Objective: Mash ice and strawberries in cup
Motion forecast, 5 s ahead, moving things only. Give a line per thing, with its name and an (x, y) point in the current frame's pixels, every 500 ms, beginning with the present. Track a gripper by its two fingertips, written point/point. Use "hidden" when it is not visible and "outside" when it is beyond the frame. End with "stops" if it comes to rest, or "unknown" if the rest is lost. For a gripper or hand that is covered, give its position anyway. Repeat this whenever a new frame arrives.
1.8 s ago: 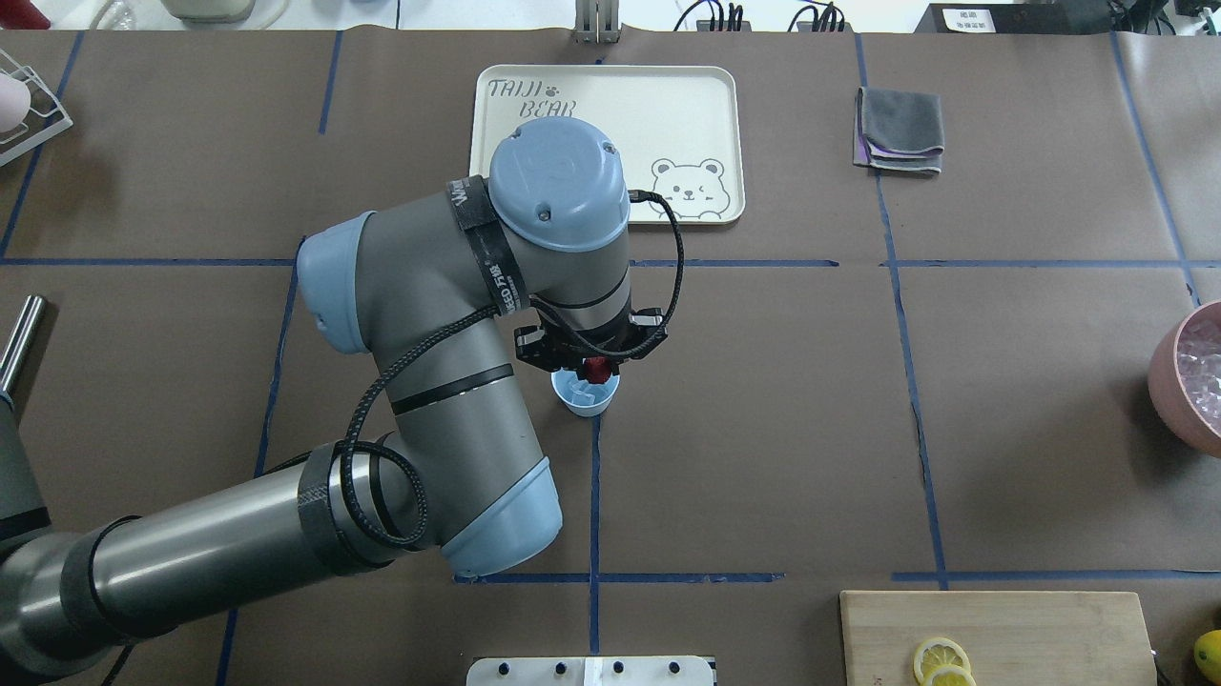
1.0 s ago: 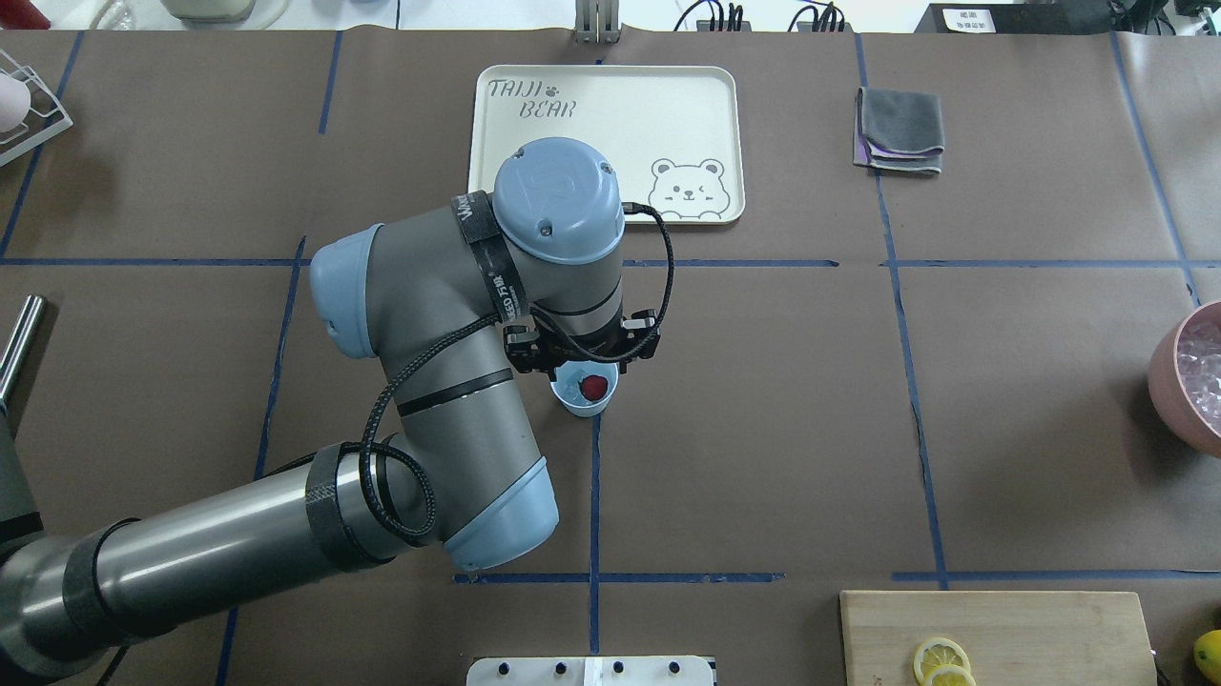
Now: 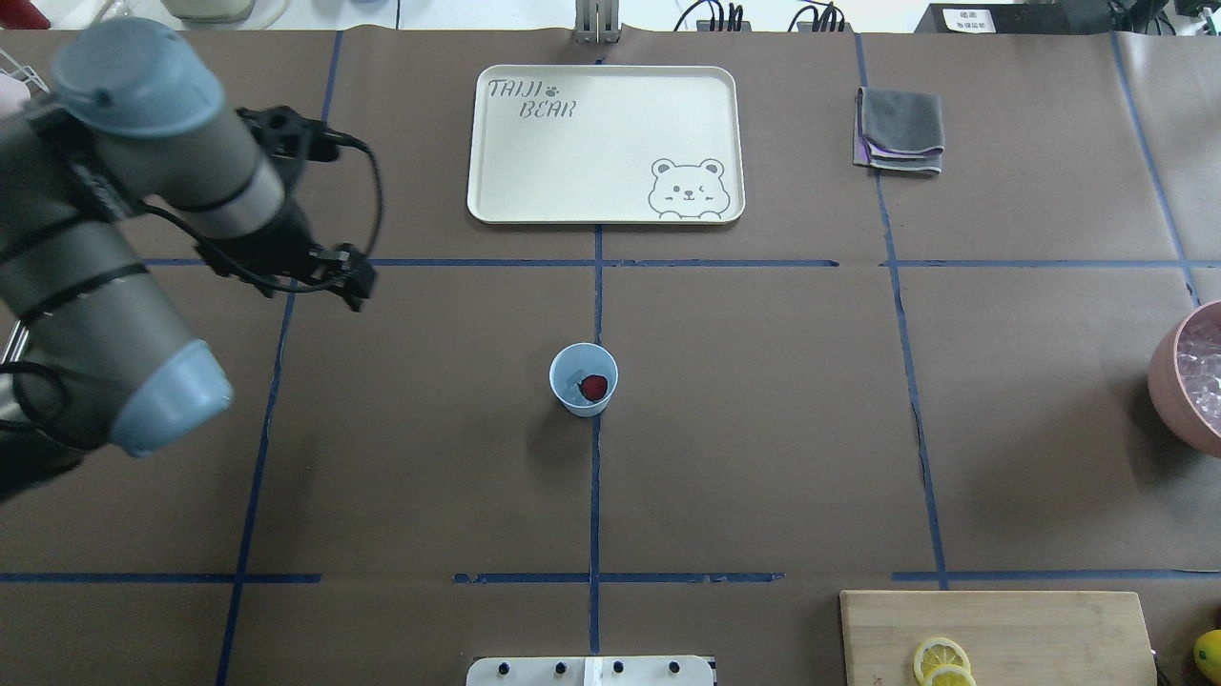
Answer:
steel muddler with black tip: (10, 370) (10, 370) (10, 370) (10, 370) (10, 370) (10, 370) (11, 370) (13, 366) (27, 271) (81, 199) (219, 177)
robot's left gripper: (285, 293)/(364, 307) (41, 266)/(118, 288) outside/(53, 324) outside/(40, 341) outside/(41, 345) outside/(47, 341) (2, 335)/(43, 340) (18, 333)/(37, 335) (14, 268)/(32, 272) (72, 118)/(88, 130) (213, 59)/(224, 77)

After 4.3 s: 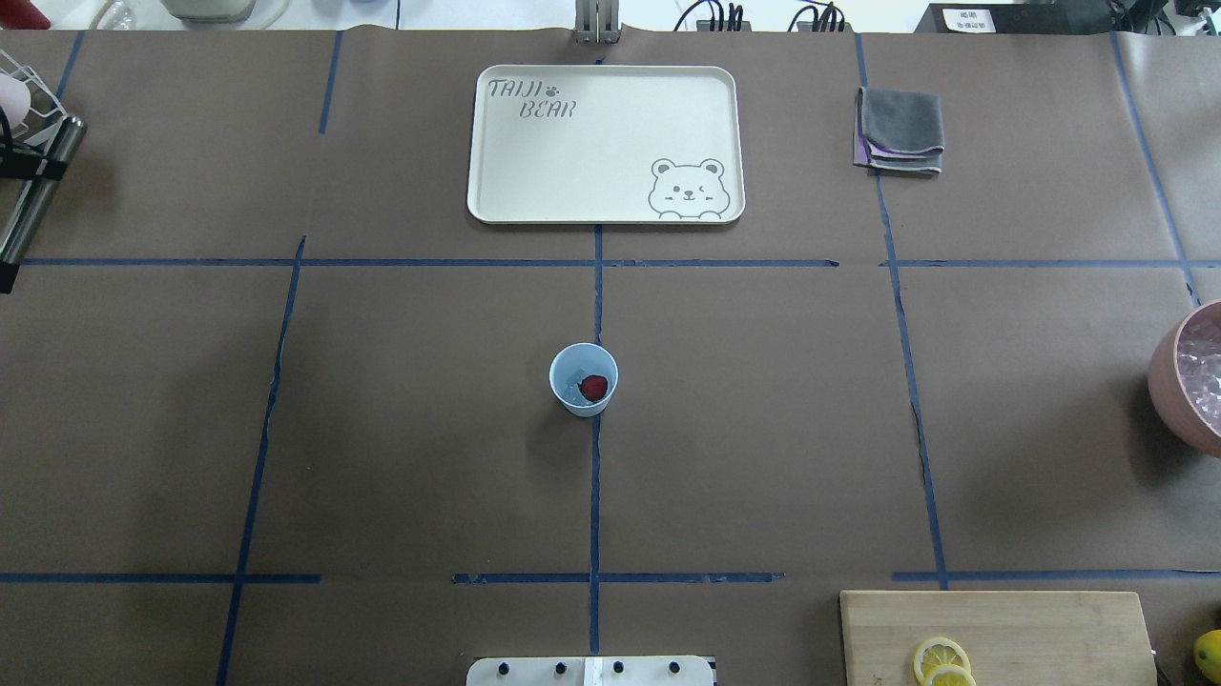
steel muddler with black tip: (36, 206) (175, 184) (313, 162) (445, 186) (541, 269) (572, 310) (581, 342) (581, 311) (575, 263) (532, 222) (461, 255)
robot's left gripper: (48, 159)/(65, 170) (156, 56)/(169, 73) (327, 90)/(335, 111) (461, 150)/(468, 174) (539, 236)/(548, 260) (571, 282)/(581, 304) (576, 312)/(586, 333) (581, 318)/(591, 339) (569, 226)/(579, 247) (547, 174)/(561, 194) (473, 212)/(491, 228)

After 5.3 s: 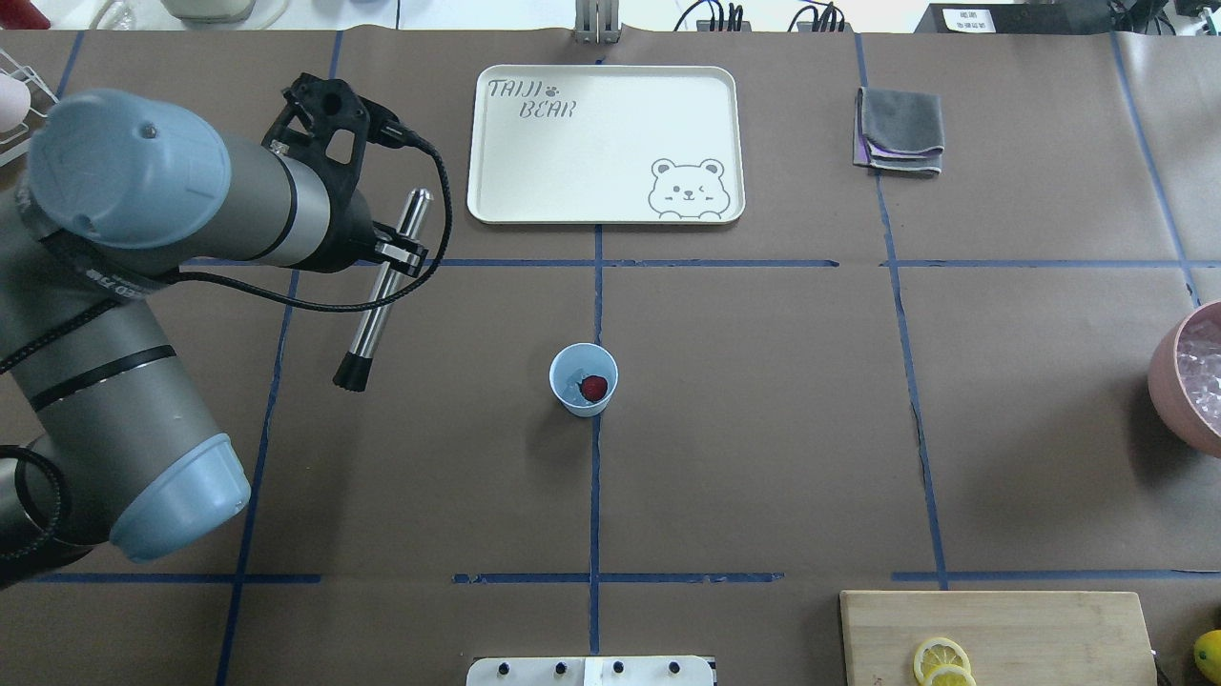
steel muddler with black tip: (384, 290) (195, 304) (57, 325) (25, 359) (17, 375) stops
robot's left gripper: (386, 241)/(408, 251) (166, 243)/(192, 247) (55, 283)/(80, 287) (26, 318)/(49, 322) (23, 342)/(44, 345) (1, 341)/(46, 347) outside/(5, 313) outside outside outside outside

